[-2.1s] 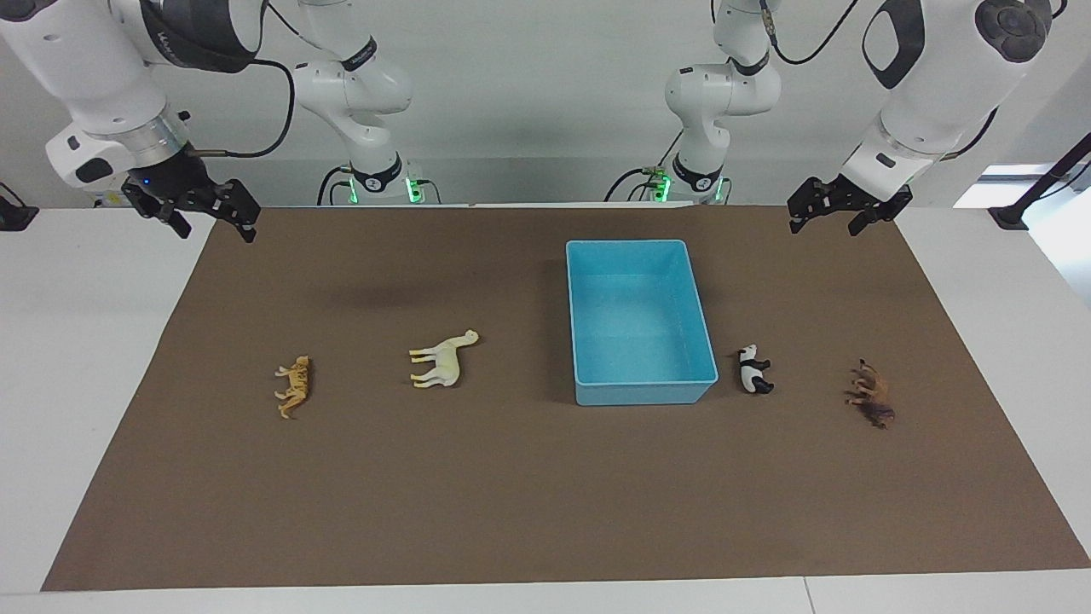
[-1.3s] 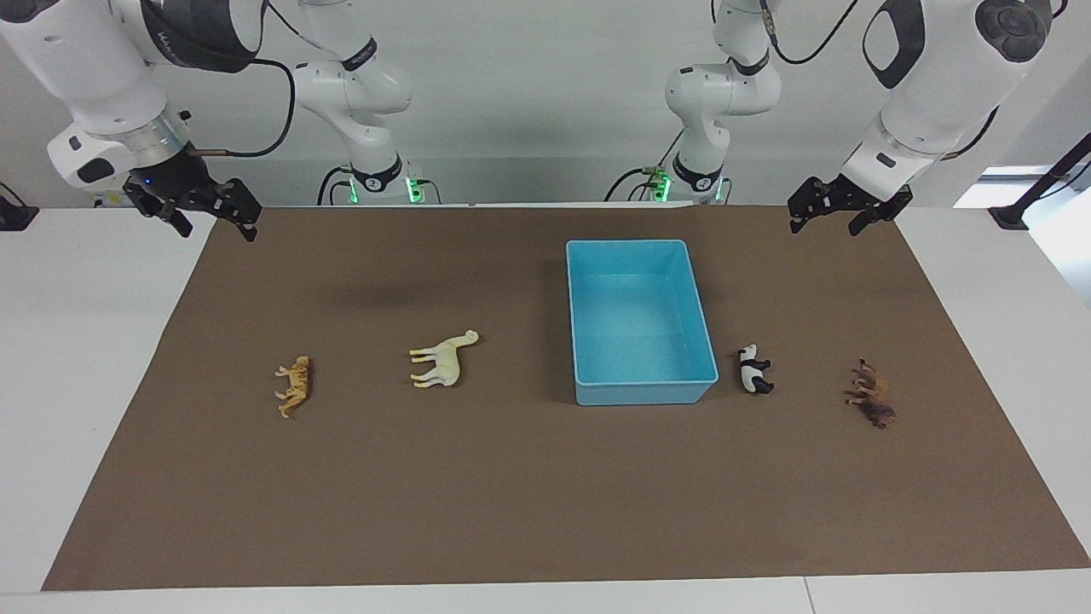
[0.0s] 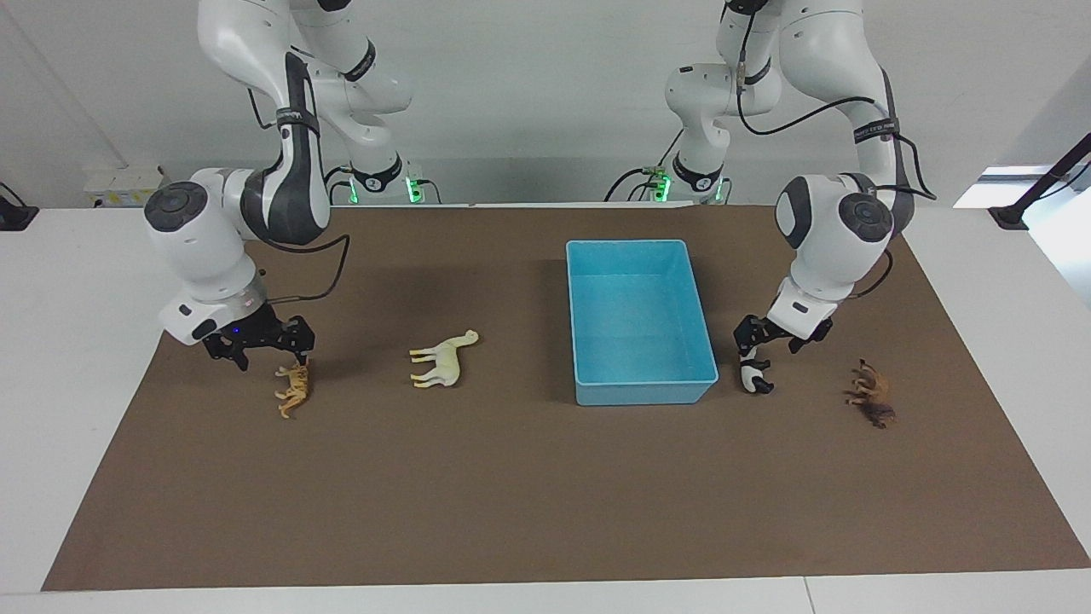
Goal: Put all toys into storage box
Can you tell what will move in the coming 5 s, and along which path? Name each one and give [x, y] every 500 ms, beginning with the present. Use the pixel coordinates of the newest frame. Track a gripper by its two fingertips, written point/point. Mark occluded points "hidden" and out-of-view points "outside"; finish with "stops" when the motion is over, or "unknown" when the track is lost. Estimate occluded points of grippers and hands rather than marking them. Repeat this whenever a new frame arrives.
orange toy tiger: [295, 385] [295, 385] [295, 389] [293, 391] [290, 392] [300, 386] [479, 291] [594, 275] [613, 310] [597, 331] [594, 331]
black and white toy panda: [753, 370] [753, 370] [756, 372] [778, 364] [679, 290] [641, 317] stops
robot's left gripper: [747, 353]/[792, 349] [731, 359]/[775, 355] [743, 362]/[768, 360] [767, 320]/[793, 313] [656, 275]/[681, 267] [664, 281]/[706, 266] [851, 322]/[901, 316] [869, 359]/[919, 353] [859, 396]/[906, 390] [863, 401]/[893, 396] [862, 400]/[880, 394]
robot's right gripper: [247, 370]/[301, 364] [261, 391]/[313, 383] [265, 392]/[315, 387] [269, 389]/[313, 387] [290, 390]/[307, 390] [303, 377]/[322, 377] [475, 289]/[494, 292] [613, 274]/[631, 275] [619, 293]/[648, 297] [535, 284]/[588, 297] [434, 342]/[486, 351]

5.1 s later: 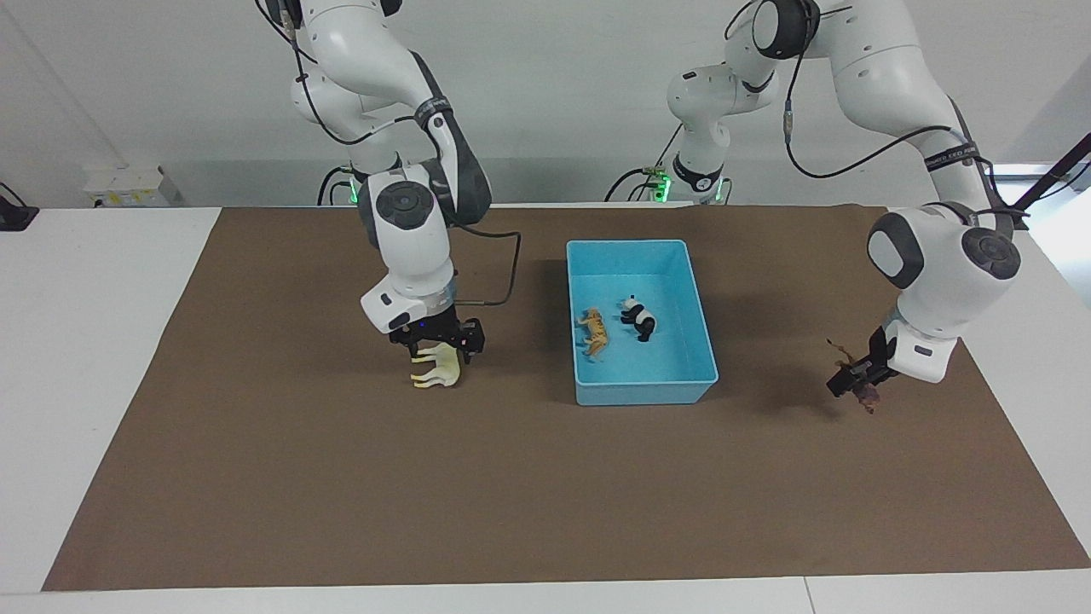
cream toy horse: [443, 358] [443, 358] [444, 362] [483, 321] [551, 283] [626, 284] [613, 313] stops
brown toy lion: [857, 379] [832, 346] [609, 345] [607, 351] [605, 355] [605, 355] [609, 357] stops
robot's left gripper: [854, 394]/[872, 388] [728, 340]/[741, 330] [636, 332]/[660, 314] [715, 296]/[755, 275] [818, 225]/[872, 217] [809, 237]/[863, 230] stops
robot's right gripper: [418, 356]/[467, 362] [420, 367]/[466, 371] [425, 376]/[463, 379] [441, 366]/[465, 369] [555, 277]/[582, 282] [626, 295]/[651, 297] [608, 290]/[657, 299] [442, 313]/[502, 323] [240, 342]/[307, 338] [200, 276]/[268, 271] [192, 242]/[255, 239]

